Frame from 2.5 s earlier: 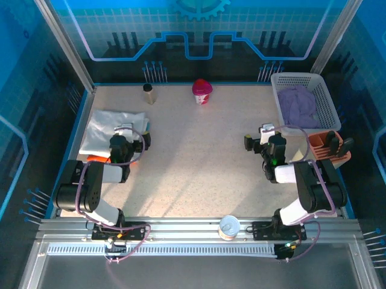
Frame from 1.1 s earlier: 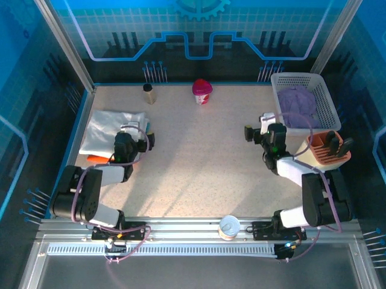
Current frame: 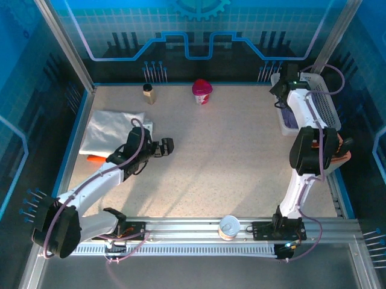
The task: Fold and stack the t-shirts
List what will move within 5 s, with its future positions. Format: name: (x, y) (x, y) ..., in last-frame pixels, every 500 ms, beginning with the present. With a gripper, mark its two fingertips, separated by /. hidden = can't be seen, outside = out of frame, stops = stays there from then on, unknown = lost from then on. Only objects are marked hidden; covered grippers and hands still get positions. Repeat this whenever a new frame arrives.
purple t-shirt: (298, 108) (296, 108) (294, 108) (293, 108) (289, 107) (288, 106) (283, 105) (274, 105) (241, 112) (204, 125) (188, 153)
white plastic basket: (305, 103) (303, 103) (301, 103) (300, 102) (297, 101) (296, 101) (292, 103) (288, 104) stops
robot's left gripper: (151, 143)/(170, 142) (152, 147)/(171, 146) (152, 151)/(171, 150) (153, 151)/(172, 150) (154, 152)/(173, 151) (155, 154)/(173, 152) (155, 153)/(174, 152) (157, 154)/(175, 153) (155, 146)/(174, 144) (145, 146)/(163, 140) (143, 147)/(162, 142)
robot's right gripper: (279, 93)/(292, 105) (282, 97)/(293, 109) (281, 109)/(291, 120) (283, 115)/(285, 117) (281, 107)/(281, 107) (285, 94)/(285, 94) (270, 102)/(270, 102) (273, 83)/(273, 83) (237, 81)/(237, 81) (191, 100)/(191, 100) (227, 129)/(240, 130)

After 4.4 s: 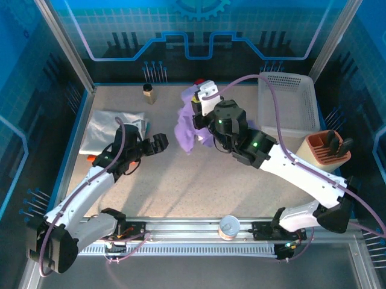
purple t-shirt: (206, 120) (187, 152) (193, 158) (194, 159) (194, 159) (194, 159) (194, 159) (194, 159) (196, 156) (233, 137) (229, 134)
robot's left gripper: (146, 144)/(164, 139) (143, 146)/(162, 140) (144, 150)/(163, 145) (144, 158)/(162, 153) (150, 167)/(169, 162) (160, 164)/(172, 161) (177, 166)/(185, 163) (179, 152)/(193, 150) (162, 159)/(176, 155) (163, 156)/(177, 152) (156, 152)/(169, 145)
robot's right gripper: (196, 98)/(196, 98) (216, 116)/(220, 116) (230, 132)/(249, 136) (227, 120)/(246, 125) (242, 112)/(260, 119) (223, 125)/(243, 127) (222, 147)/(240, 146) (221, 170)/(235, 172) (229, 155)/(229, 155) (259, 99)/(259, 99) (213, 103)/(213, 103)

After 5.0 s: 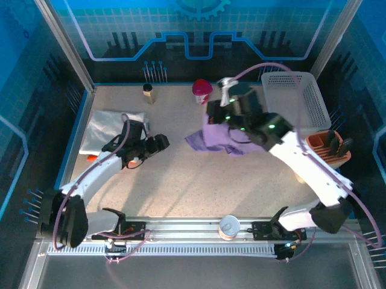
purple t-shirt: (229, 134) (204, 158) (204, 158) (204, 158) (206, 153) (206, 151) (205, 151) (200, 150) (201, 148) stops
robot's left gripper: (155, 151)/(167, 144) (146, 164)/(159, 157) (162, 176)/(175, 169) (175, 176)/(187, 171) (181, 164)/(181, 164) (167, 145)/(167, 145) (164, 147)/(164, 147) (153, 148)/(162, 146) (177, 173)/(190, 173) (185, 176)/(197, 175) (189, 166)/(203, 166)
robot's right gripper: (209, 106)/(209, 106) (168, 132)/(189, 126) (218, 134)/(239, 134) (240, 150)/(256, 156) (244, 145)/(244, 145) (220, 141)/(234, 138) (229, 164)/(250, 162) (236, 179)/(247, 179) (247, 156)/(248, 156) stops

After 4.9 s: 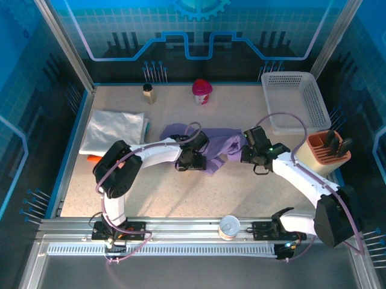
purple t-shirt: (202, 146) (201, 149) (201, 153) (200, 156) (199, 162) (198, 163) (198, 163) (198, 162) (197, 164) stops
robot's left gripper: (188, 168)/(201, 168) (196, 165)/(202, 165) (172, 167)/(173, 167) (160, 183)/(160, 183) (155, 175)/(169, 175) (166, 146)/(179, 145) (157, 163)/(170, 162) (158, 158)/(171, 156) (162, 138)/(175, 135) (178, 132)/(192, 131) (190, 136)/(192, 136)
robot's right gripper: (250, 154)/(250, 154) (252, 155)/(252, 155) (257, 138)/(257, 138) (266, 133)/(277, 134) (251, 140)/(274, 141) (234, 134)/(251, 135) (234, 137)/(234, 137) (231, 130)/(231, 130) (227, 165)/(227, 165) (231, 175)/(231, 175) (226, 174)/(240, 173)

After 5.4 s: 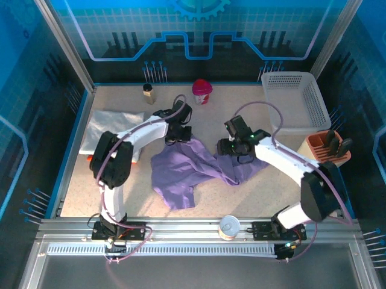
purple t-shirt: (197, 169) (197, 169) (196, 169) (193, 170) (192, 170) (193, 170) (195, 170) (196, 169) (197, 168) (195, 162) (189, 147)
robot's left gripper: (184, 140)/(185, 140) (177, 163)/(177, 163) (163, 165)/(175, 162) (154, 148)/(164, 144) (169, 137)/(176, 136) (171, 139)/(173, 139) (170, 133)/(170, 133) (166, 133)/(176, 132) (172, 137)/(172, 137) (165, 114)/(166, 114) (150, 88)/(151, 88)
robot's right gripper: (222, 149)/(234, 149) (217, 154)/(225, 153) (224, 149)/(224, 149) (227, 155)/(227, 155) (230, 156)/(230, 156) (236, 153)/(236, 153) (246, 146)/(246, 146) (250, 146)/(250, 146) (253, 147)/(253, 147) (261, 136)/(262, 136) (270, 118)/(272, 119)

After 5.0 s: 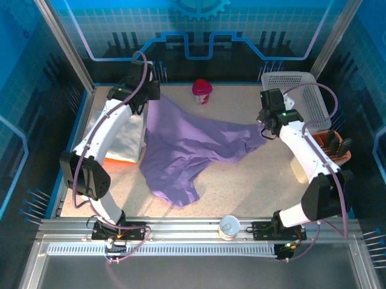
robot's left gripper: (151, 89)/(151, 89) (155, 88)/(157, 88) (149, 116)/(163, 116) (156, 160)/(170, 159) (161, 166)/(175, 165) (158, 174)/(172, 173) (157, 178)/(171, 176) (157, 178)/(171, 177) (158, 177)/(172, 175) (163, 178)/(176, 177) (163, 186)/(175, 185)
robot's right gripper: (269, 118)/(271, 119) (256, 113)/(265, 118) (242, 111)/(257, 115) (247, 118)/(259, 121) (249, 124)/(253, 125) (252, 108)/(252, 108) (240, 108)/(259, 112) (239, 124)/(257, 126) (240, 126)/(250, 127) (245, 122)/(245, 122) (245, 95)/(246, 95)

